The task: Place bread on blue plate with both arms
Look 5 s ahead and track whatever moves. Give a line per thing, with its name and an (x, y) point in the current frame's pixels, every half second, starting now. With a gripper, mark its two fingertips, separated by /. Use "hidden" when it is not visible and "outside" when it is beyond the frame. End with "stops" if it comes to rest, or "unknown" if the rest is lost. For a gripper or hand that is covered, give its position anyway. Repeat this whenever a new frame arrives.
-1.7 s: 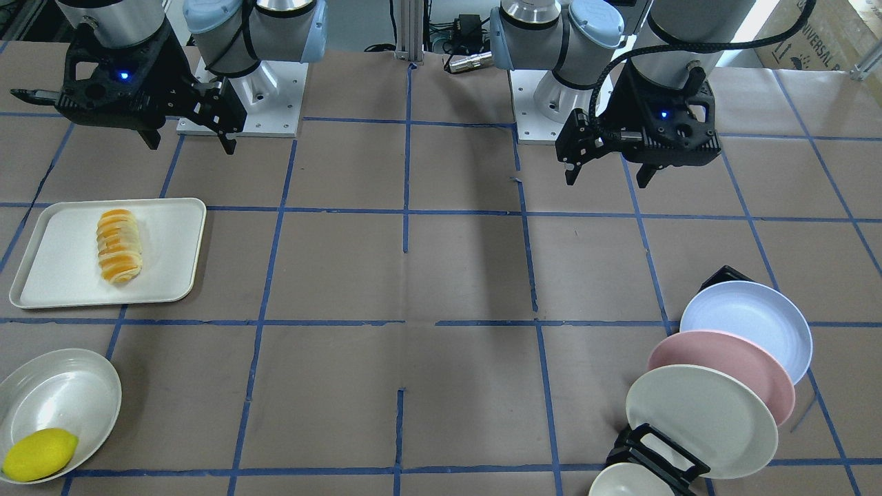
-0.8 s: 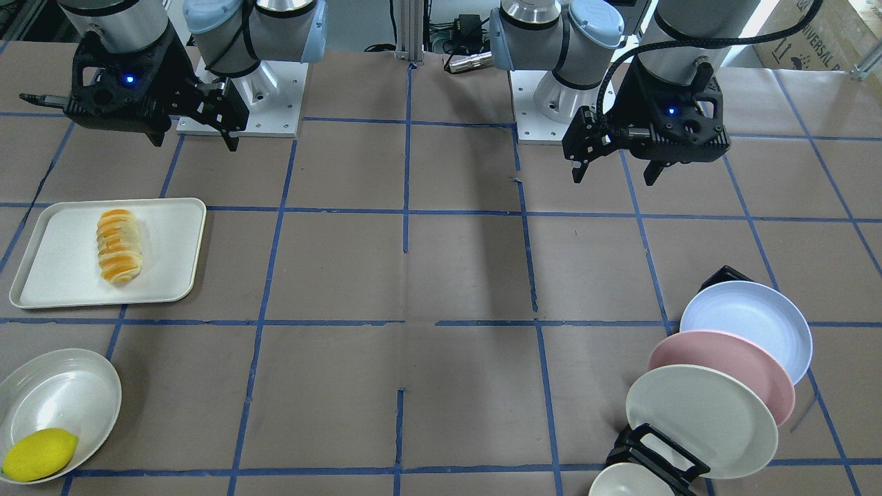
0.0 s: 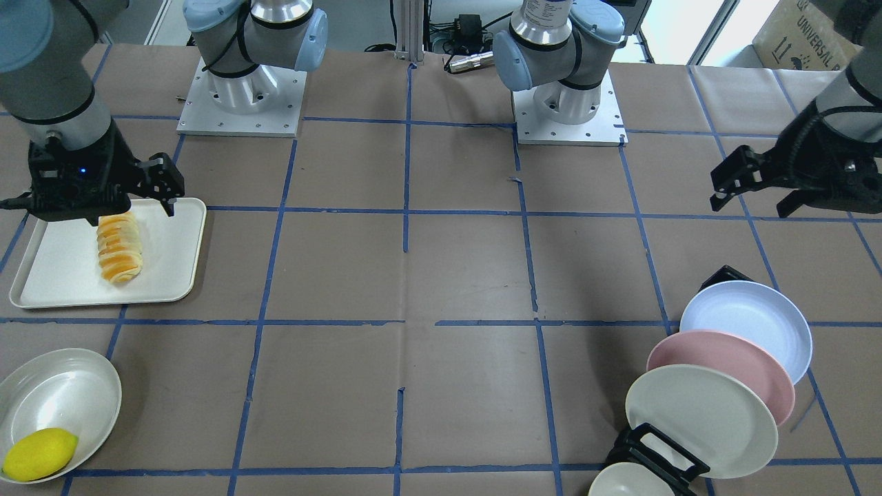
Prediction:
striped bread roll: (120, 245) (120, 245) (120, 245) (120, 245) (121, 245) (121, 245) (100, 233) (77, 221) (128, 197) (179, 173) (207, 160)
blue plate: (747, 332) (747, 332) (747, 332) (747, 332) (744, 330) (742, 328) (757, 301) (773, 273) (688, 263) (603, 252) (542, 252)
robot's left gripper: (772, 214)/(711, 208) (833, 278)/(779, 266) (868, 344)/(818, 329) (840, 370)/(798, 356) (808, 363)/(781, 353) (794, 351)/(789, 349) (821, 332)/(818, 332) (829, 285)/(826, 284) (765, 245)/(763, 244) (654, 246)/(651, 245) (590, 271)/(587, 270)
robot's right gripper: (170, 212)/(101, 220) (136, 234)/(77, 246) (134, 250)/(82, 260) (147, 250)/(98, 259) (150, 248)/(101, 256) (137, 252)/(116, 256) (110, 245)/(100, 246) (82, 218)/(74, 218) (150, 179)/(142, 179) (209, 162)/(202, 162) (213, 161)/(206, 161)

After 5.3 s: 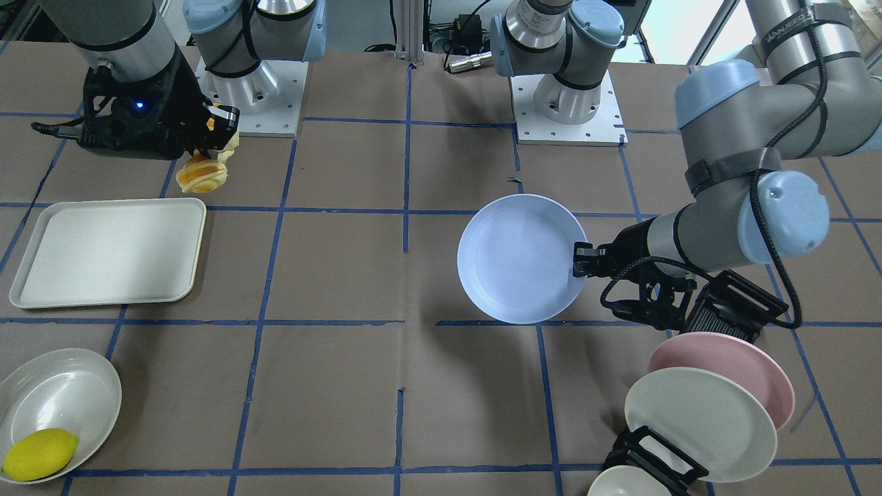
striped bread roll: (207, 160) (210, 179) (213, 197) (216, 216) (264, 250) (313, 282) (348, 302) (384, 322) (399, 332) (407, 338) (407, 338)
blue plate: (522, 259) (488, 276) (454, 294) (419, 311) (406, 319) (397, 324) stops
robot's left gripper: (564, 270)/(561, 270) (548, 270)/(546, 270) (515, 294)/(513, 293) (474, 324)/(471, 324) (460, 329)/(456, 328) (474, 334)/(445, 329) (548, 320)/(496, 317) (623, 261)/(564, 263) (631, 235)/(571, 238) (649, 214)/(588, 219) (648, 186)/(585, 188)
robot's right gripper: (214, 163)/(206, 163) (208, 192)/(201, 192) (208, 204)/(200, 203) (219, 215)/(212, 215) (272, 250)/(266, 250) (317, 283)/(311, 282) (355, 318)/(349, 318) (387, 328)/(382, 328) (411, 340)/(405, 340) (421, 335)/(393, 337) (429, 328)/(374, 332)

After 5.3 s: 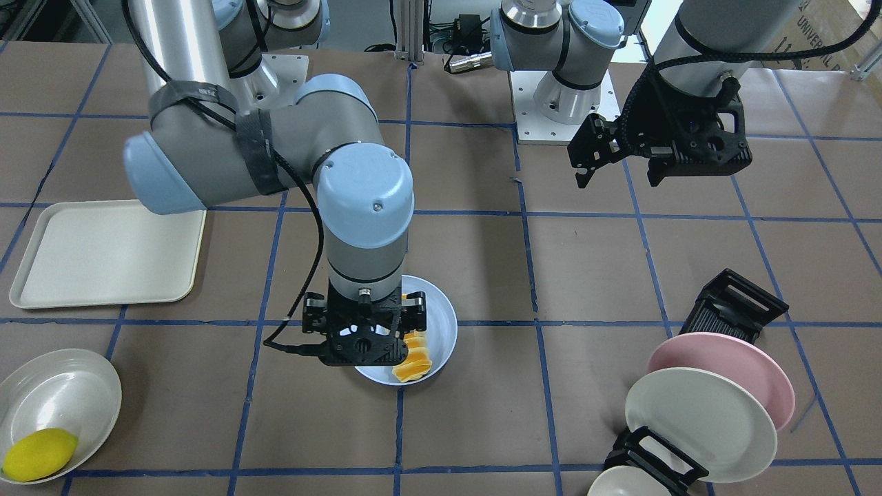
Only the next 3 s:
robot's left gripper: (646, 183)/(581, 184) (654, 167)/(587, 169) stops
robot's right gripper: (398, 335)/(335, 335) (285, 317)/(205, 304) (253, 214)/(168, 205) (273, 163)/(193, 163) (271, 153)/(192, 154) (272, 163)/(193, 163) (259, 203)/(182, 205)

